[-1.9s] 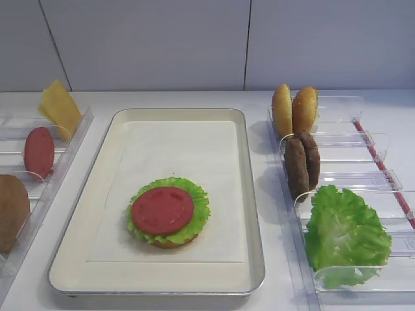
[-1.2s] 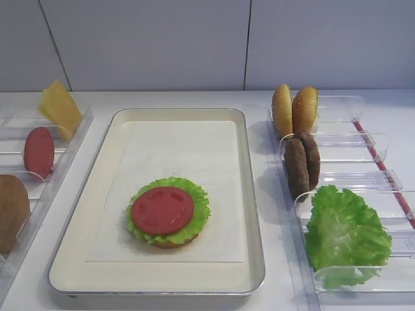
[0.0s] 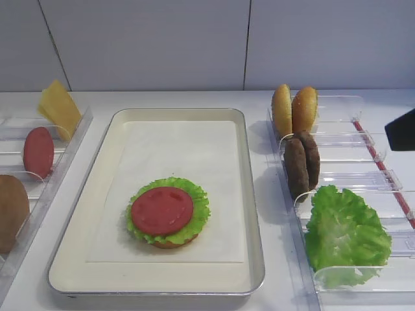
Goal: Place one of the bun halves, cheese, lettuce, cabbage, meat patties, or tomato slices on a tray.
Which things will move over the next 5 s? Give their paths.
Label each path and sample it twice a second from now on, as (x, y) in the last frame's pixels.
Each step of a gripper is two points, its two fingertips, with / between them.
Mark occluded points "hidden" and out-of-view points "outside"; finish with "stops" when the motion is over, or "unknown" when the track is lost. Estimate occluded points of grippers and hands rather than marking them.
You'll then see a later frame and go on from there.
brown meat patty: (296, 169) (296, 169) (296, 169) (296, 169) (296, 169) (296, 169) (296, 169) (296, 169) (298, 169) (299, 169) (299, 146)
robot's right gripper: (402, 134)/outside (346, 119)/(369, 116) (294, 135)/(321, 129) (284, 153)/(310, 149) (280, 153)/(305, 149) (277, 154)/(301, 151) (279, 158)/(300, 155) (283, 159)/(305, 156) (292, 157)/(304, 155) (294, 156)/(303, 155) (298, 132)/(308, 130)

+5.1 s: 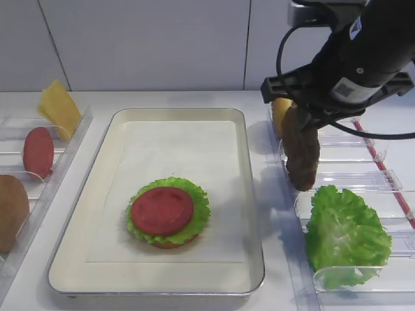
brown meat patty: (299, 139) (270, 138) (241, 137) (194, 148) (169, 150) (154, 164) (158, 186) (160, 196) (162, 201) (163, 205) (166, 207)
robot's right gripper: (299, 124)/(309, 123) (305, 102)/(317, 101) (258, 101)/(269, 102) (198, 125)/(207, 127) (181, 124)/(187, 129) (171, 150)/(176, 156) (174, 168)/(179, 174) (176, 180)/(181, 186) (173, 176)/(184, 190) (172, 179)/(187, 197) (177, 183)/(196, 198)

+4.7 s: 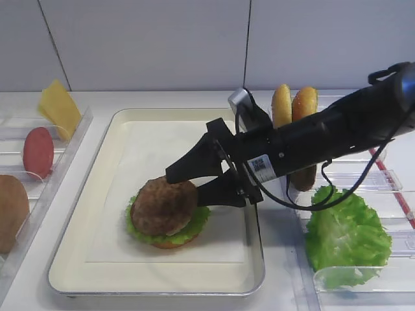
robot's right gripper: (172, 180)/(189, 198) (181, 185)/(201, 199) (186, 172)/(208, 184) (232, 127)/(257, 126) (309, 109)/(336, 98) (368, 168)/(397, 153) outside outside stops

